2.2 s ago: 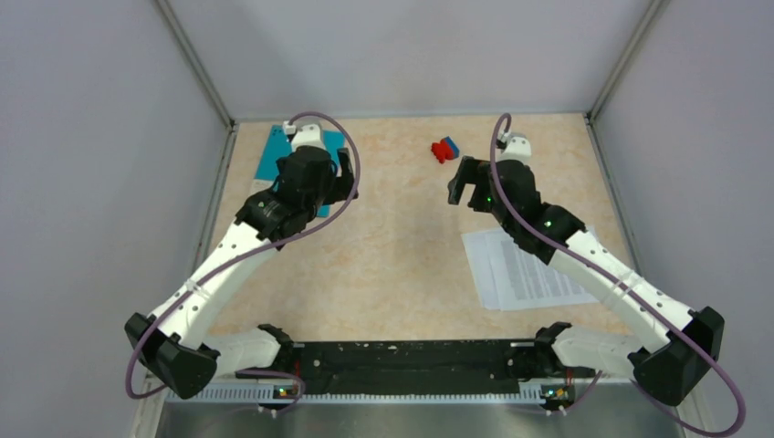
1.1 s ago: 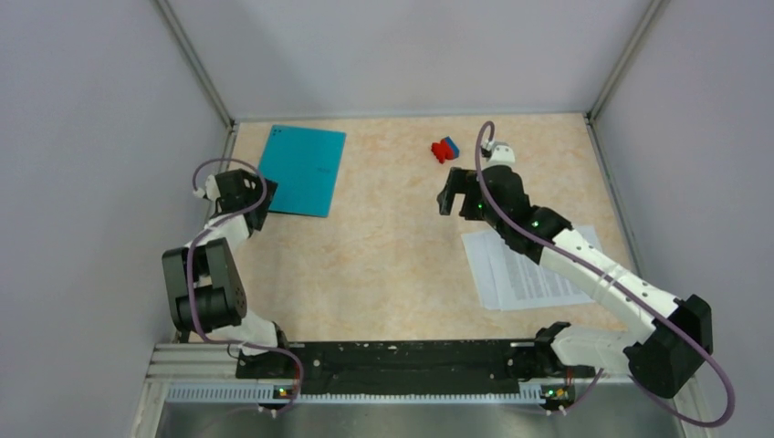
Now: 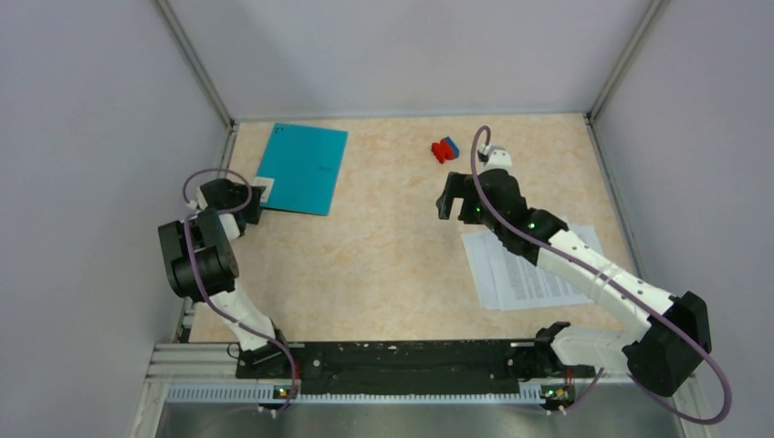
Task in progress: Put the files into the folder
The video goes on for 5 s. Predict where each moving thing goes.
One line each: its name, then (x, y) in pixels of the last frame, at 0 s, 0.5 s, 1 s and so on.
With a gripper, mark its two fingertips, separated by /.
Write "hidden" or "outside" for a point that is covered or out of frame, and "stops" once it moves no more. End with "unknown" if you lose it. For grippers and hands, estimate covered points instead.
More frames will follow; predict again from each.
teal folder with black interior: (301, 169) (310, 168) (323, 173) (347, 200) (352, 210) stops
robot's left gripper: (261, 205)/(263, 188) (266, 195)/(266, 195) (292, 202)/(292, 202) (310, 230)/(310, 230) (317, 244)/(317, 244) stops
robot's right gripper: (439, 201)/(474, 203) (438, 205)/(472, 206) (405, 202)/(434, 205) (379, 210)/(403, 217) (378, 207)/(398, 217) (377, 207)/(395, 219) (378, 214)/(397, 226) (377, 213)/(395, 226) (378, 210)/(394, 222) (377, 217)/(396, 230) (379, 217)/(398, 230)

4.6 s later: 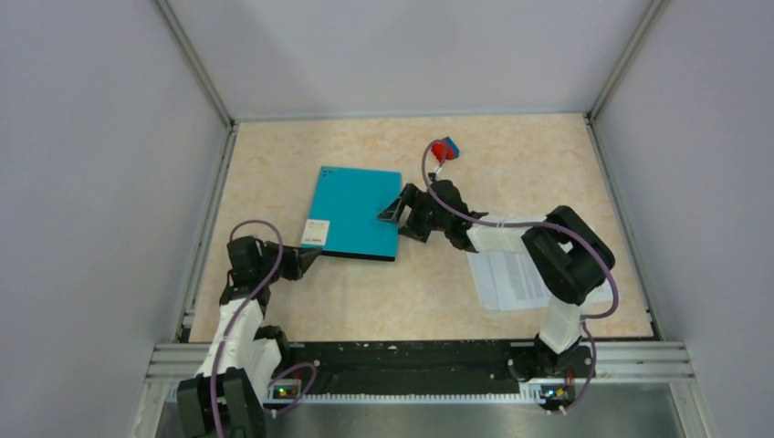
teal folder with black interior: (353, 213) (353, 212) (352, 212) (351, 210) (351, 209) (351, 209) (359, 209) (371, 214) (364, 219) (344, 224) (335, 231)
robot's left gripper: (320, 249)/(320, 249) (321, 248)/(321, 248) (321, 247)/(321, 247) (320, 245)/(320, 245) (321, 245)/(321, 245) (321, 245)/(321, 245) (313, 261)/(320, 239) (264, 218)/(282, 199) (231, 173)/(251, 152) (273, 150)/(295, 135) (289, 200)/(309, 187)
robot's right gripper: (377, 218)/(396, 230) (381, 216)/(401, 229) (379, 215)/(398, 229) (378, 210)/(394, 225) (380, 214)/(395, 230) (377, 210)/(388, 224) (387, 218)/(387, 218) (360, 201)/(370, 202) (300, 230)/(331, 223) (289, 255)/(318, 239) (293, 272)/(320, 249)

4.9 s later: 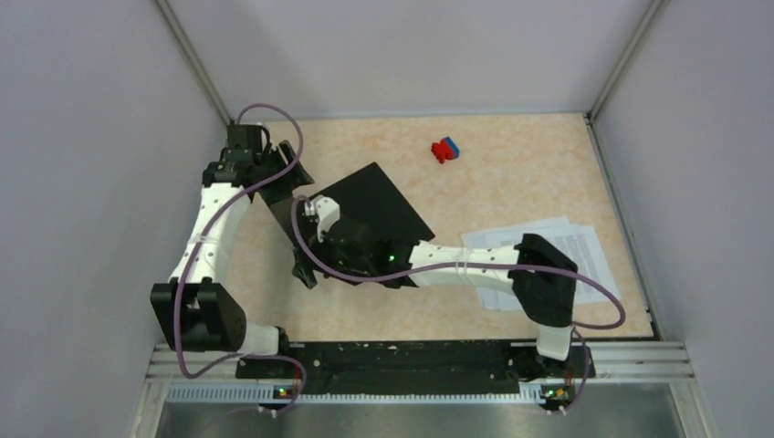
teal folder with black interior: (335, 230) (332, 238) (329, 246) (336, 242) (351, 242) (360, 246) stops
robot's left gripper: (292, 193)/(311, 180) (285, 240)/(303, 225) (324, 233)/(339, 223) (334, 230)/(340, 226) (350, 230)/(357, 228) (355, 233)/(360, 231) stops
robot's right gripper: (292, 272)/(318, 249) (321, 229)/(352, 208) (374, 214)/(406, 207) (384, 218)/(416, 213) (390, 221)/(421, 217) (389, 232)/(416, 231) (371, 245)/(388, 248) (365, 253)/(372, 254) stops

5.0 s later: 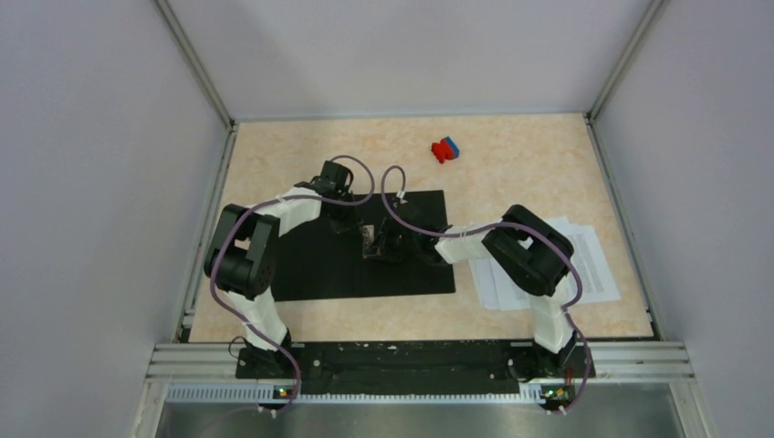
robot's right gripper: (366, 255)/(366, 255) (366, 254)/(366, 254) (368, 253)/(368, 253) (370, 254)/(370, 254) (378, 250)/(378, 250) (381, 248)/(387, 250) (382, 249)/(386, 250) (379, 250)/(383, 251) (379, 247)/(381, 247) stops

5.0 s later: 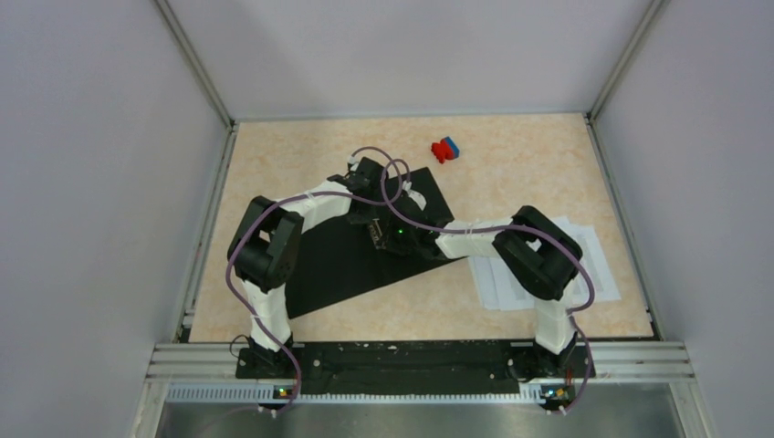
robot's left gripper: (362, 225)/(366, 225) (363, 224)/(366, 224) (363, 224)/(366, 223) (363, 221)/(367, 221) (346, 223)/(361, 222) (356, 257)/(365, 256) (369, 240)/(374, 238) (364, 202)/(368, 200) (333, 232)/(347, 227) (335, 214)/(350, 211) (353, 178)/(371, 176)
robot's right gripper: (380, 244)/(380, 244) (385, 242)/(385, 242) (401, 239)/(401, 239) (408, 241)/(408, 241) (405, 212)/(417, 215) (410, 235)/(418, 237) (410, 235)/(416, 236) (411, 237)/(416, 239) (411, 230)/(425, 234) (453, 202)/(471, 209) (512, 242)/(537, 270)

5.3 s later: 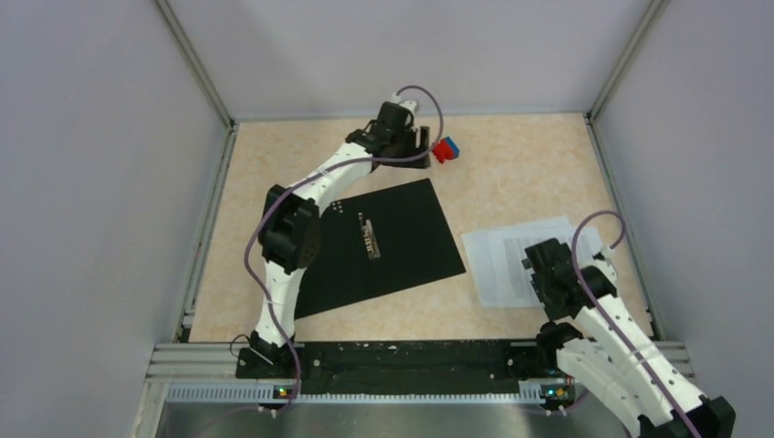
stack of printed white sheets: (541, 263) (541, 263) (542, 259) (540, 247) (536, 232) (522, 222) (498, 205) (496, 210) (479, 210) (449, 217) (450, 221)
robot's left gripper: (406, 163)/(428, 164) (466, 191)/(486, 194) (473, 199)/(493, 201) (484, 208)/(504, 213) (482, 212)/(494, 215) (476, 221)/(477, 221) (456, 197)/(456, 197) (457, 206)/(457, 205) (423, 222)/(439, 213) (374, 195)/(382, 194) (407, 223)/(410, 223)
robot's right gripper: (533, 267)/(550, 302) (531, 281)/(542, 317) (532, 265)/(545, 299) (529, 251)/(546, 282) (522, 233)/(532, 263) (518, 244)/(532, 274) (510, 229)/(525, 258) (497, 215)/(503, 241) (496, 212)/(496, 212) (463, 192)/(463, 192) (479, 218)/(479, 218)

